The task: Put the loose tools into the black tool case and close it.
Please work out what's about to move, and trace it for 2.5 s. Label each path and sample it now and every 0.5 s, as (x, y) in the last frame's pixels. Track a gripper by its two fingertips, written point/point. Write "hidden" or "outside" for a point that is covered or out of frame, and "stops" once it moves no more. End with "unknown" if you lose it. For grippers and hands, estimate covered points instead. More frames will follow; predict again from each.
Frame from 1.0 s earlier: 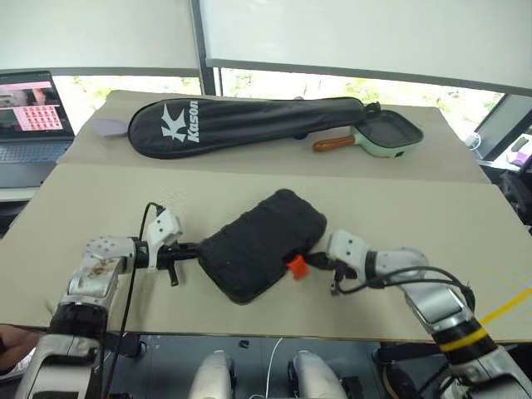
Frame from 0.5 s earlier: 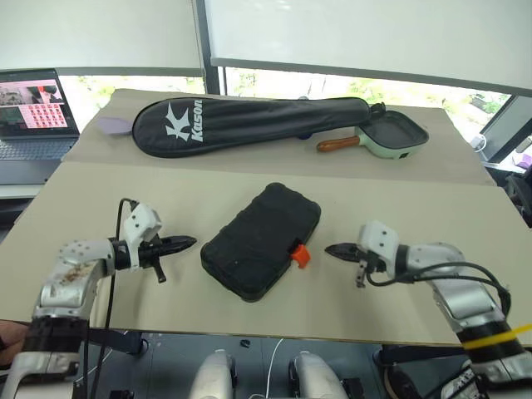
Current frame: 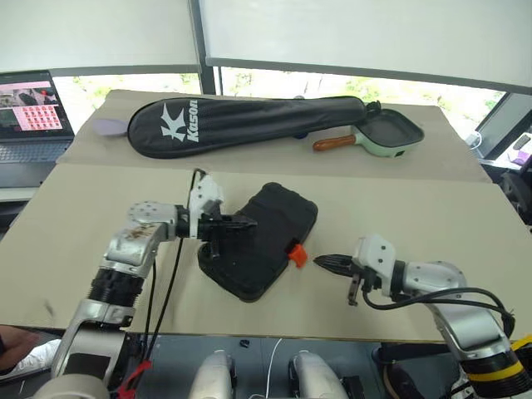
right gripper: (313, 259)/(314, 262) (306, 264)/(307, 266) (299, 258)/(300, 260) (296, 254)/(297, 257) (295, 256)/(296, 259) (288, 260)/(288, 263)

